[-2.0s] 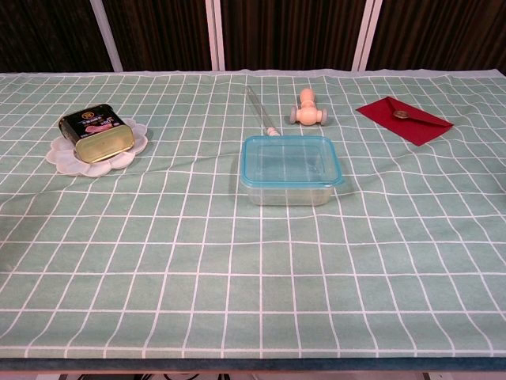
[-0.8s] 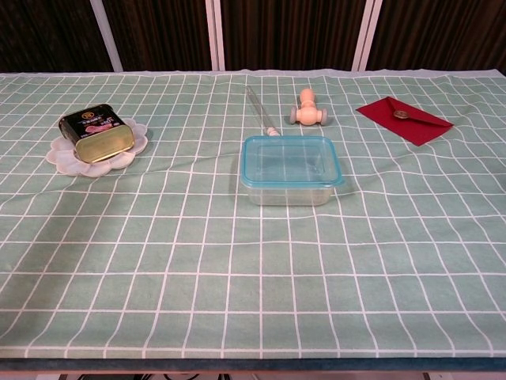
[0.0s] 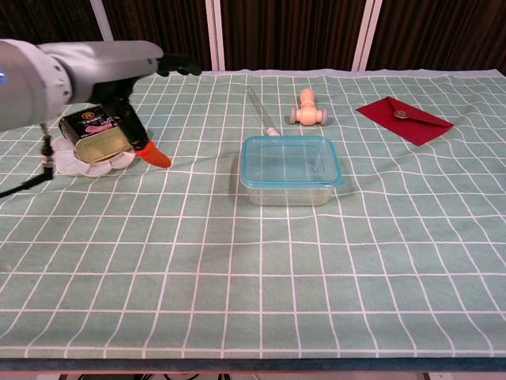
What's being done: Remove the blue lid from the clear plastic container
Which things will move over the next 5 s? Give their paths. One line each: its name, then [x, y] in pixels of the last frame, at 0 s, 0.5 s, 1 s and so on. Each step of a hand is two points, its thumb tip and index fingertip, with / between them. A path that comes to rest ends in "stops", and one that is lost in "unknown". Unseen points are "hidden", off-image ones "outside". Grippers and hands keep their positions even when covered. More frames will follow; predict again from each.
blue plastic lid: [291, 161] [291, 161] [291, 161] [292, 159] [294, 155] [286, 177] [288, 187] [295, 195] [308, 206] stops
clear plastic container: [289, 173] [289, 173] [289, 173] [290, 171] [293, 168] [285, 191] [287, 202] [293, 210] [306, 220] stops
left robot hand: [168, 165]/[198, 72] [244, 186]/[261, 108] [275, 202]/[289, 127] [290, 203]/[304, 132] [295, 201]/[316, 133] [276, 222]/[321, 156] [275, 232]/[325, 167] [282, 240]/[331, 175] [296, 252]/[345, 185] [303, 255]/[350, 187] [300, 254]/[347, 186]
right robot hand: outside outside outside outside outside outside [463, 243]/[445, 128] [388, 263]/[377, 150] [347, 256]/[347, 150] [343, 251]/[347, 149] [346, 246]/[352, 144]

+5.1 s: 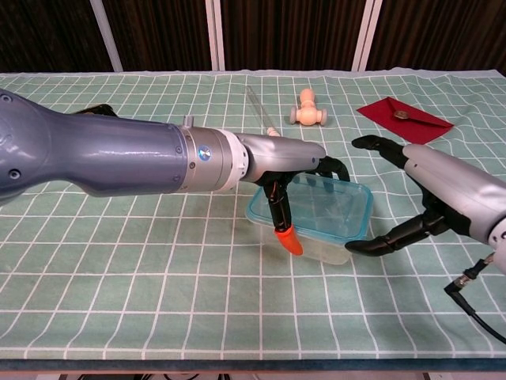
blue plastic lid: [311, 207] [308, 204] [306, 205] [308, 203] [320, 206] [320, 203] [317, 195] [328, 184] [347, 179] [347, 174] [371, 162]
clear plastic container: [308, 221] [306, 218] [305, 220] [308, 223] [318, 229] [318, 226] [314, 218] [314, 218] [325, 208] [319, 211] [311, 215]
left robot hand: [300, 253]/[346, 185] [298, 251]/[344, 183] [295, 253]/[343, 185] [298, 255]/[345, 187] [314, 260]/[357, 187] [312, 258]/[357, 179] [307, 248]/[353, 169] [308, 245]/[360, 165] [296, 222]/[351, 139] [267, 195]/[321, 110] [236, 168]/[290, 80]
right robot hand: [347, 245]/[353, 143] [355, 245]/[362, 142] [349, 239]/[364, 143] [343, 230]/[365, 136] [349, 233]/[365, 127] [352, 230]/[370, 127] [358, 218]/[366, 189] [361, 202]/[374, 195] [361, 190]/[383, 187] [358, 176]/[381, 173] [374, 138]/[400, 137]

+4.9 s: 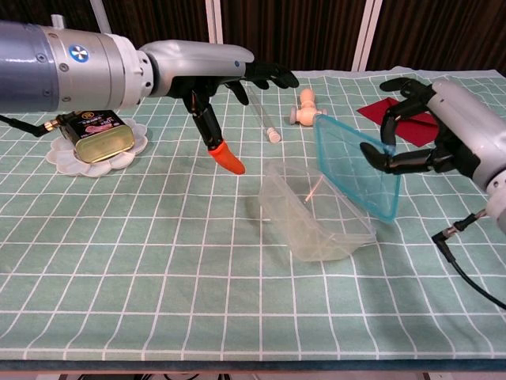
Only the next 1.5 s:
blue plastic lid: [357, 165] [428, 147] [473, 191] [476, 230]
clear plastic container: [315, 212] [296, 226] stops
left robot hand: [242, 173]/[296, 85] [214, 150]/[266, 60] [158, 137]/[207, 39] [43, 143]/[90, 28]
right robot hand: [362, 146]/[388, 146] [420, 104]/[446, 101] [452, 135]/[478, 60] outside

